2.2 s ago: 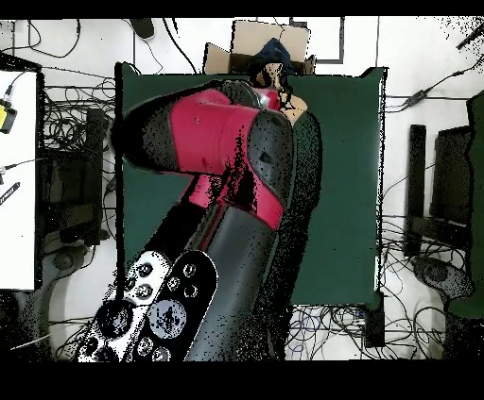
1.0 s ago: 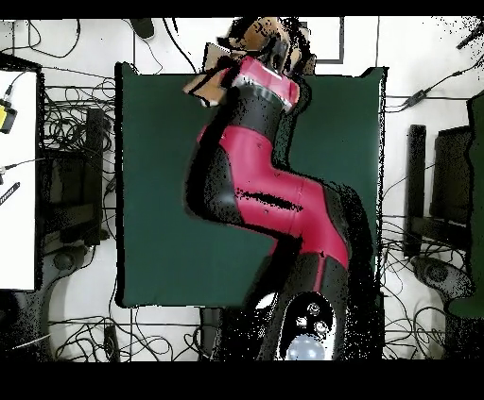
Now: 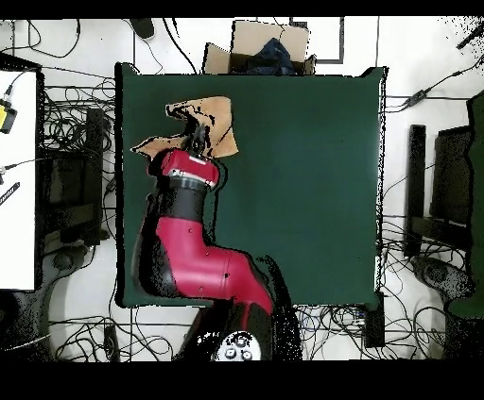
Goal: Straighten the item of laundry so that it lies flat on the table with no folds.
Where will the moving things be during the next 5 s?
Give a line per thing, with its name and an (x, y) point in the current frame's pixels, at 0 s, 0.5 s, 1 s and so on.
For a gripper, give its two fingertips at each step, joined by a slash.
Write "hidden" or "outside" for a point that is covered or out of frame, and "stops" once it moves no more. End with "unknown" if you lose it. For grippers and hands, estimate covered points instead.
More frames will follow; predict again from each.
tan towel: (198, 132) (195, 151) (197, 165) (212, 177) (209, 181) (227, 190) (241, 194) (243, 193) stops
gripper: (199, 124)/(199, 124) (178, 151)/(178, 151) (193, 167)/(193, 167) (204, 185)/(204, 185) (209, 195)/(209, 195) (247, 206)/(247, 206) (278, 207)/(278, 207) (281, 190)/(281, 190) (269, 185)/(269, 185) (259, 184)/(259, 184) (252, 180)/(252, 180)

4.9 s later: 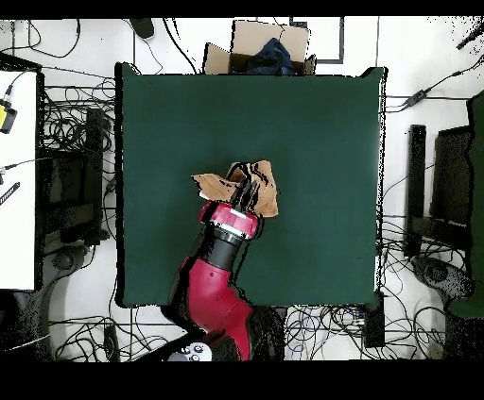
tan towel: (243, 189) (244, 188) (254, 181) stops
gripper: (252, 180)/(252, 180) (249, 172)/(251, 173) (244, 154)/(260, 165) (248, 144)/(263, 156) (244, 137)/(260, 148) (254, 137)/(270, 147) (275, 141)/(292, 152) (258, 129)/(275, 138) (271, 132)/(287, 142) (266, 124)/(280, 134) (256, 123)/(269, 134)

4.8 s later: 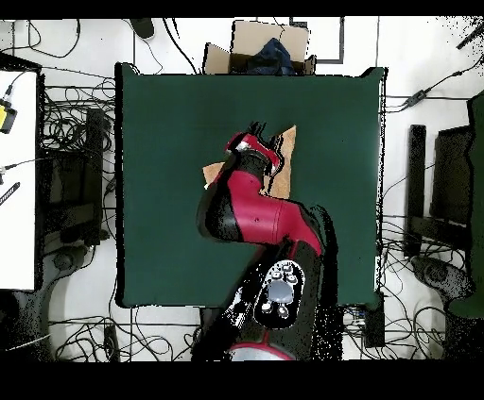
tan towel: (256, 180) (256, 180) (256, 180) (256, 180) (256, 180) (256, 180) (256, 180) (255, 178) (254, 175) (253, 171) (248, 156)
gripper: (260, 123)/(272, 134) (248, 123)/(260, 134) (244, 123)/(255, 135) (239, 126)/(249, 138) (233, 152)/(242, 165) (225, 162)/(233, 174) (224, 170)/(231, 182) (226, 173)/(233, 184) (226, 168)/(233, 179) (224, 160)/(232, 172) (220, 140)/(227, 151)

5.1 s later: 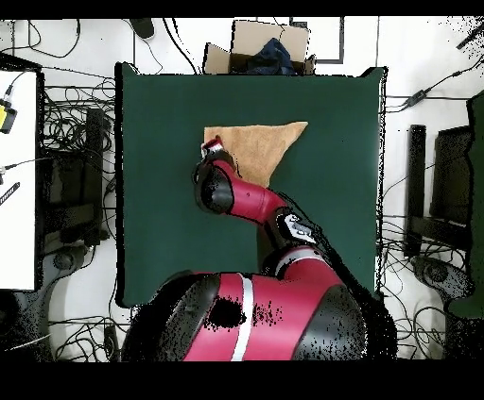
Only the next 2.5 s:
tan towel: (247, 152) (241, 134) (234, 126) (231, 123) (220, 119) (204, 113)
gripper: (219, 137)/(226, 148) (209, 106)/(215, 118) (198, 96)/(203, 108) (196, 95)/(200, 108) (183, 90)/(187, 103) (167, 83)/(170, 96)

